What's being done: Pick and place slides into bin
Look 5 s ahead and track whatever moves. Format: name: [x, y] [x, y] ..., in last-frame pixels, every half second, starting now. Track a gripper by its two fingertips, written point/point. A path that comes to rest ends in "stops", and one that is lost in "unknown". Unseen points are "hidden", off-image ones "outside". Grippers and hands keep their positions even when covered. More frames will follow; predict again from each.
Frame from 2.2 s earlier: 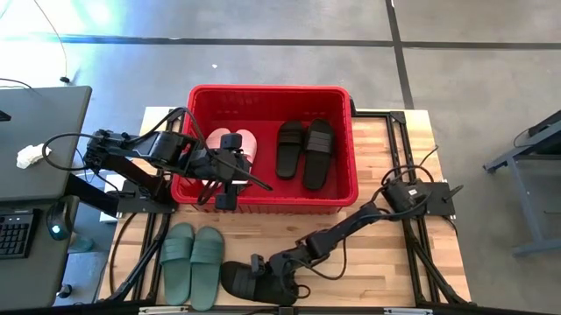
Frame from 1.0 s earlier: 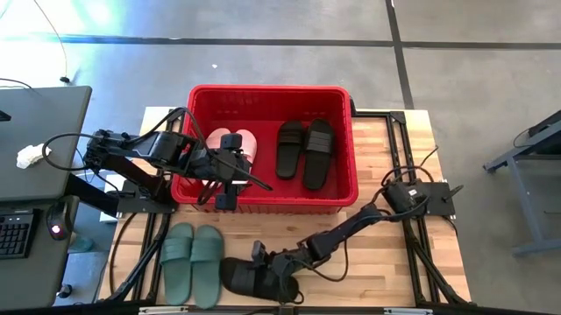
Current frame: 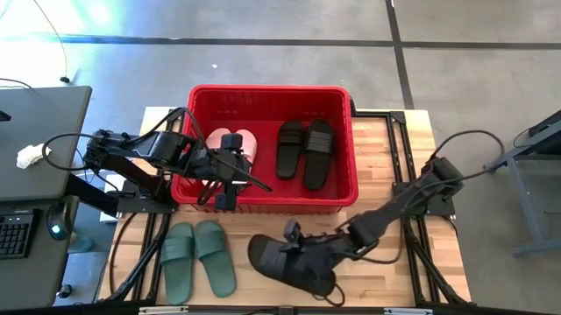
black slide sandal: [292, 265] [307, 238] [299, 179] [292, 132] [288, 134] [290, 140] [290, 143] stops
robot's right gripper: [280, 251]/[280, 251] [300, 222]/[300, 222] [311, 162]/[311, 162] [302, 110]/[302, 110] [289, 116]/[289, 116] [294, 123]/[294, 123] [292, 125]/[292, 125] [292, 128]/[292, 128] [290, 131]/[290, 131] [290, 137]/[291, 130] [289, 139]/[291, 129]

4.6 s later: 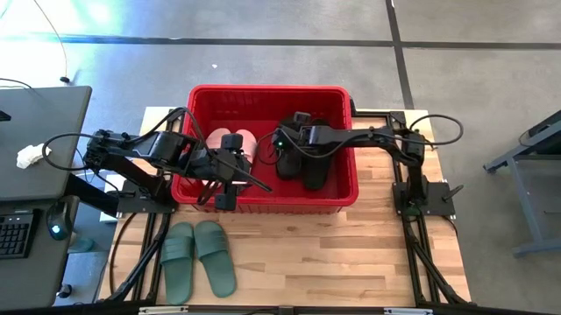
robot's right gripper: [289, 139]/[291, 130] [289, 139]/[291, 129] [292, 146]/[293, 136] [292, 153]/[293, 142] [294, 145]/[296, 135] [292, 152]/[295, 138] [290, 157]/[292, 143] [293, 159]/[295, 145] [301, 147]/[305, 132] [356, 123]/[368, 108] [378, 174]/[378, 172]

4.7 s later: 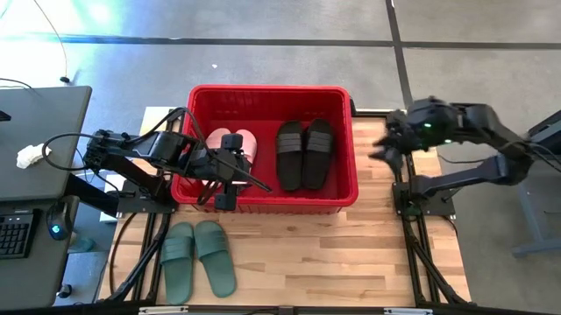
robot's left gripper: [254, 168]/[252, 184] [254, 168]/[252, 184] [254, 168]/[252, 184] [258, 167]/[257, 184] [261, 171]/[259, 188] [258, 189]/[255, 205] [229, 240]/[221, 252] [186, 245]/[183, 262] [193, 239]/[192, 257] [207, 255]/[206, 273] [208, 261]/[208, 278]
robot's right gripper: [368, 153]/[372, 143] [371, 164]/[371, 163] [415, 152]/[415, 152] [422, 152]/[422, 152] stops

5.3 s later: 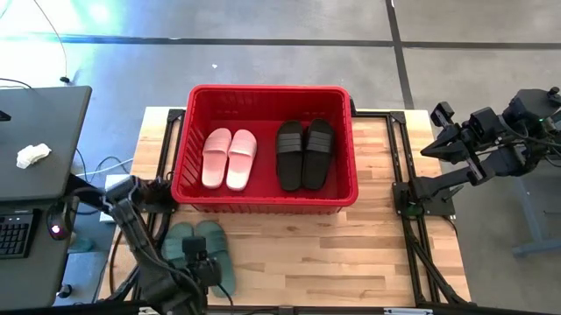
green slide sandal: [215, 258] [215, 258] [215, 258] [214, 253] [213, 249] stops
robot's left gripper: [208, 259]/[209, 275] [216, 256]/[217, 270] [219, 252]/[221, 265] [210, 248]/[213, 260] [212, 241]/[216, 253] [210, 247]/[211, 248] [218, 256]/[218, 256] [217, 273]/[217, 274] [220, 264]/[219, 276] [205, 246]/[206, 258] [203, 235]/[205, 247]

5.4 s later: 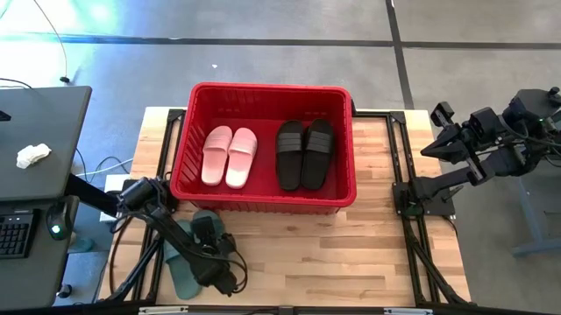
green slide sandal: [212, 246] [213, 246] [222, 265] [236, 279] [250, 222] [247, 158] [245, 129] [244, 137] [240, 143] [240, 149] [240, 149]
robot's left gripper: [208, 231]/[211, 244] [210, 233]/[211, 237] [220, 243]/[220, 243] [247, 268]/[247, 268] [256, 199]/[256, 199] [248, 120]/[248, 120] [236, 102]/[236, 102] [239, 115]/[239, 115] [239, 126]/[239, 126] [242, 132]/[242, 132] [244, 133]/[244, 136]

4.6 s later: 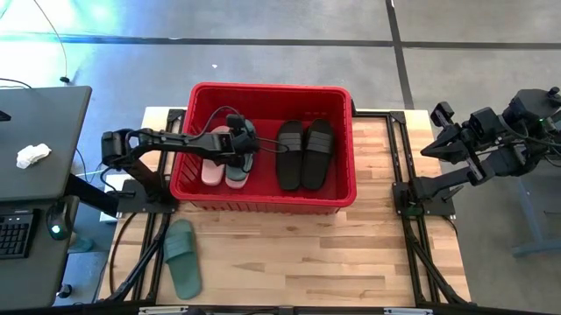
robot's left gripper: [242, 132]/[242, 132] [244, 132]/[244, 137] [242, 131]/[241, 144] [240, 128]/[239, 145] [235, 128]/[235, 145] [230, 143]/[227, 159] [217, 201]/[211, 218] [184, 238]/[184, 256] [149, 247]/[154, 265] [165, 252]/[168, 268] [175, 257]/[179, 274]

